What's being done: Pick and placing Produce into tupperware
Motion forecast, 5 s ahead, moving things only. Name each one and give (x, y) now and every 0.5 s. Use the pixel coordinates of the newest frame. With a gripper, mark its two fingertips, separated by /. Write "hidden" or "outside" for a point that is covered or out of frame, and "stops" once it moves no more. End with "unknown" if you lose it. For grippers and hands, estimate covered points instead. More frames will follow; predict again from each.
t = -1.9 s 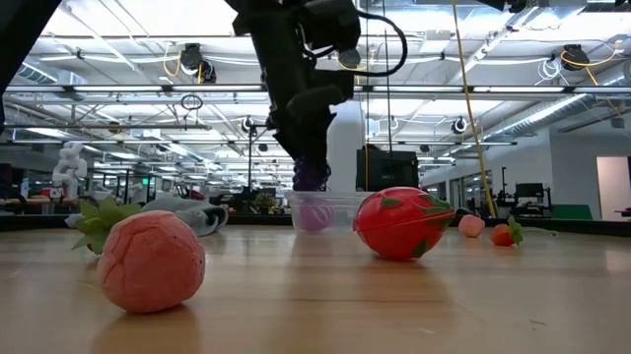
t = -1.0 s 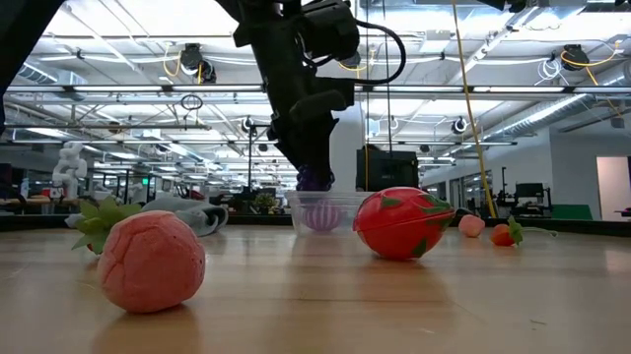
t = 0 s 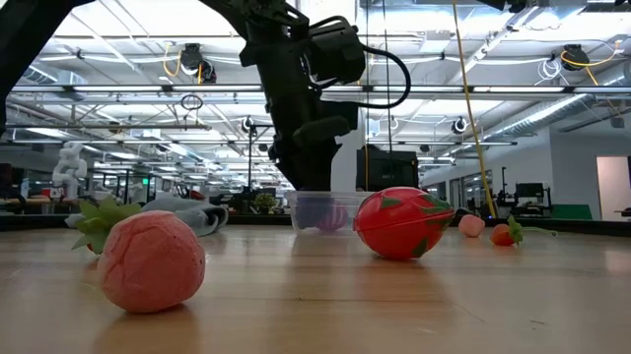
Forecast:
robot's left gripper: (314, 204)/(326, 206) (314, 199)/(329, 202) (318, 160)/(334, 160) (238, 91)/(252, 78) (189, 131)/(205, 116) (162, 153)/(133, 149) (166, 160)/(89, 175) (171, 187)/(82, 208) (161, 229)/(56, 259) (163, 223)/(43, 259) (154, 226)/(44, 259)

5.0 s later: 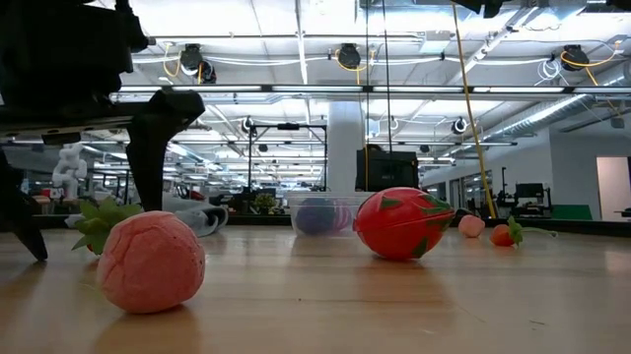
strawberry with large green leaves: (106, 227) (112, 227) (128, 227) (163, 210) (240, 154) (312, 88) (329, 85) (324, 124) (314, 172) (312, 191) hidden
robot's left gripper: (154, 226)/(44, 259) (143, 229)/(90, 247) (150, 230)/(111, 244) (177, 213)/(144, 228) (243, 154)/(226, 167) (307, 91)/(305, 97) (327, 88)/(332, 83) (325, 116)/(330, 112) (311, 178)/(315, 178) (303, 190)/(308, 191) (307, 197)/(312, 198)

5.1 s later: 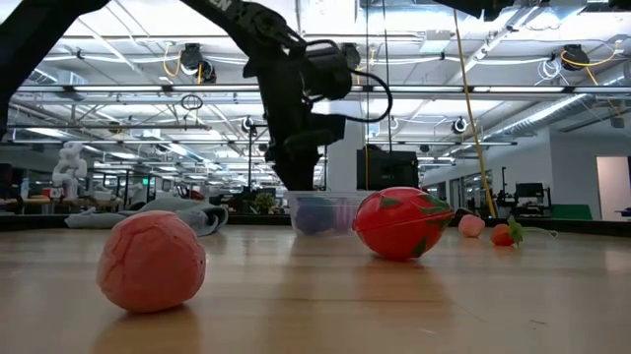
robot's left gripper: (304, 204)/(309, 205) (305, 203)/(311, 205) (307, 201)/(316, 204) (300, 119)/(308, 117) (246, 24)/(254, 9) (233, 27)/(241, 14) (231, 31)/(238, 18) stops
robot's right gripper: outside outside outside outside/(433, 2) (453, 69)/(450, 78) (469, 117)/(469, 128) (479, 173)/(478, 174) (484, 200)/(482, 196) (476, 218)/(474, 213) (470, 226)/(469, 220) (470, 225)/(469, 221)

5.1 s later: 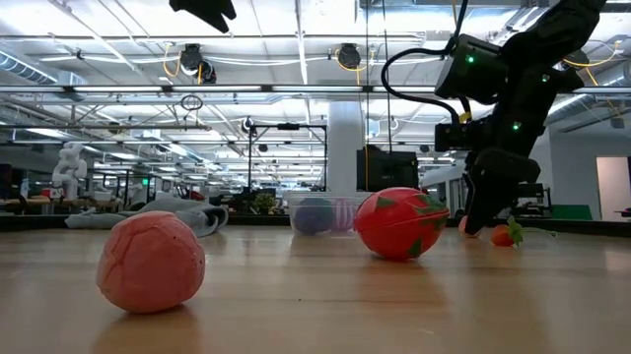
small pink peach: (471, 226) (471, 226) (434, 193) (396, 159) (359, 126) (352, 185) (348, 191) (346, 200) (345, 213) (342, 223) (342, 223)
robot's right gripper: (470, 225)/(469, 221) (469, 224)/(469, 221) (469, 222)/(468, 220) (400, 157)/(400, 157) (354, 125)/(355, 127) (353, 185)/(352, 183) (348, 188)/(347, 187) (349, 188)/(348, 187) (347, 203)/(346, 201) (344, 202)/(342, 200) (333, 159)/(330, 159)

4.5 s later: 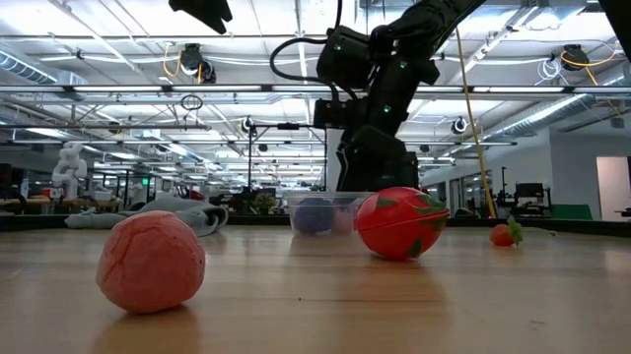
robot's left gripper: (226, 34)/(231, 23) (225, 35)/(230, 23) (222, 27)/(224, 13) (243, 55)/(230, 44) (264, 76)/(245, 68) (276, 69)/(262, 56) (334, 132)/(329, 113) (355, 125)/(328, 122) (373, 115)/(355, 122) (379, 123)/(356, 125) (394, 149)/(371, 157)
robot's right gripper: (344, 202)/(342, 200) (333, 159)/(330, 159) (407, 118)/(395, 127) (471, 133)/(455, 136) (456, 134)/(447, 128) (483, 126)/(480, 122) (492, 116)/(492, 115) (474, 106)/(474, 106) (470, 104)/(472, 105) (464, 99)/(465, 101) (463, 99)/(464, 100)

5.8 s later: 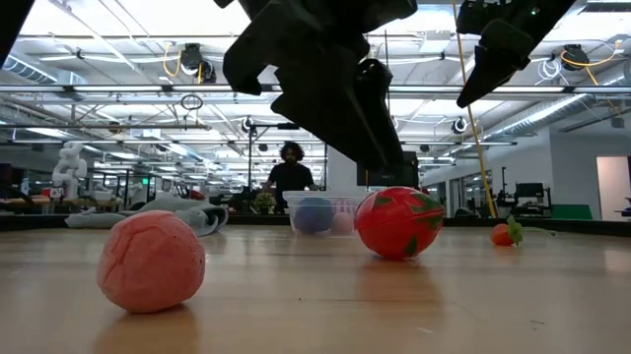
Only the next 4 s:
red toy dragon fruit: (399, 223) (399, 223) (399, 223) (399, 223) (398, 223) (403, 222) (392, 160) (348, 148) (332, 173)
robot's left gripper: (398, 161)/(377, 167) (404, 157)/(377, 165) (406, 171)/(374, 176) (410, 214)/(377, 232) (408, 215)/(379, 231) (408, 215)/(385, 229) (396, 157)/(384, 164) (327, 116)/(327, 114) (330, 176)/(330, 177)

